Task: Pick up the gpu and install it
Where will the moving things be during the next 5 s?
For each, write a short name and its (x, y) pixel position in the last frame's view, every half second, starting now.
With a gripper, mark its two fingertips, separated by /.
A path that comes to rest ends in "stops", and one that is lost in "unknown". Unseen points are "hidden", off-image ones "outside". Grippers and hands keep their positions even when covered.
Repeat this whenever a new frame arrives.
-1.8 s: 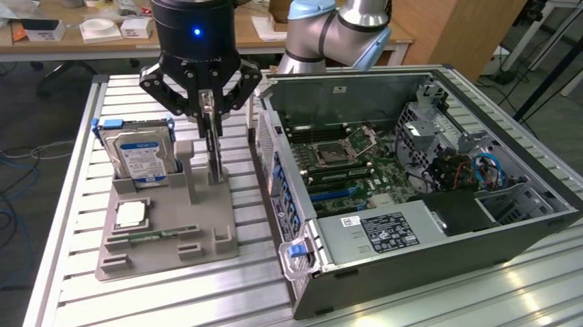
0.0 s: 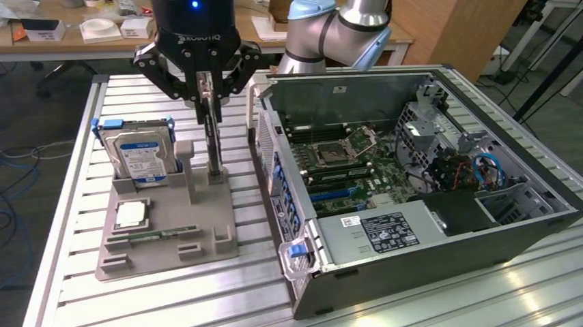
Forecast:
graphics card with metal bracket: (210, 124) (213, 123) (216, 122) (219, 121) (222, 120) (225, 119) (227, 119) (229, 118) (232, 118) (234, 118) (237, 118)
gripper: (216, 121)/(203, 122) (216, 121)/(203, 122) (217, 121)/(203, 122) (221, 121)/(208, 122) (228, 120)/(215, 121) (229, 120)/(216, 121) (229, 120)/(216, 121) (232, 119)/(219, 120) (237, 119)/(224, 120) (242, 118)/(230, 119) (245, 118)/(232, 119)

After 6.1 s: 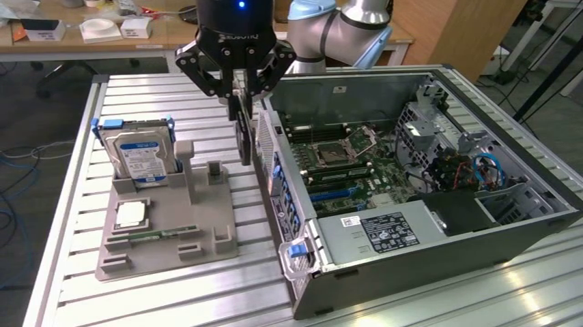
graphics card with metal bracket: (242, 117) (247, 117) (251, 117) (255, 116) (259, 116) (263, 115) (267, 115) (271, 114) (276, 114) (281, 114) (287, 113)
gripper: (246, 118)/(233, 119) (249, 117)/(236, 118) (253, 117)/(240, 118) (257, 116)/(245, 118) (261, 116)/(249, 117) (265, 116)/(253, 117) (270, 115)/(258, 116) (274, 115)/(262, 116) (278, 114)/(267, 116) (283, 114)/(271, 115) (289, 113)/(277, 115)

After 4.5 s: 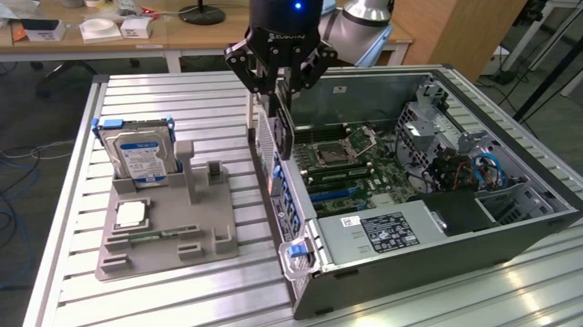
graphics card with metal bracket: (281, 114) (287, 113) (293, 113) (298, 112) (302, 112) (307, 111) (312, 111) (317, 110) (321, 110) (325, 109) (329, 109)
gripper: (283, 114)/(271, 115) (289, 113)/(277, 115) (295, 113)/(284, 114) (300, 112)/(289, 113) (304, 112)/(293, 113) (309, 111)/(298, 113) (313, 111)/(303, 112) (318, 111)/(307, 112) (322, 110)/(311, 111) (326, 110)/(316, 111) (331, 109)/(320, 110)

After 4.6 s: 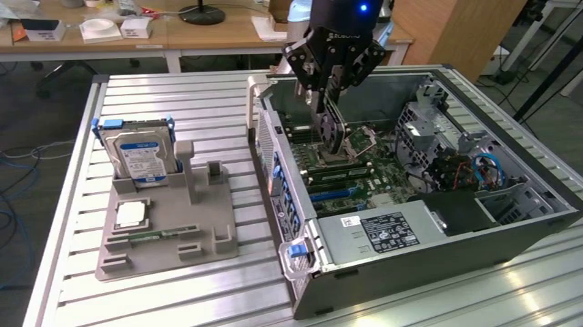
graphics card with metal bracket: (326, 109) (330, 109) (334, 108) (340, 107) (345, 107) (350, 107) (356, 106) (360, 106) (364, 105) (368, 105) (371, 104)
gripper: (327, 110)/(316, 111) (332, 109)/(321, 110) (337, 109)/(326, 110) (342, 108)/(331, 109) (347, 108)/(337, 109) (352, 107)/(342, 108) (357, 107)/(347, 108) (363, 106)/(353, 107) (368, 106)/(358, 107) (372, 106)/(362, 107) (375, 105)/(365, 106)

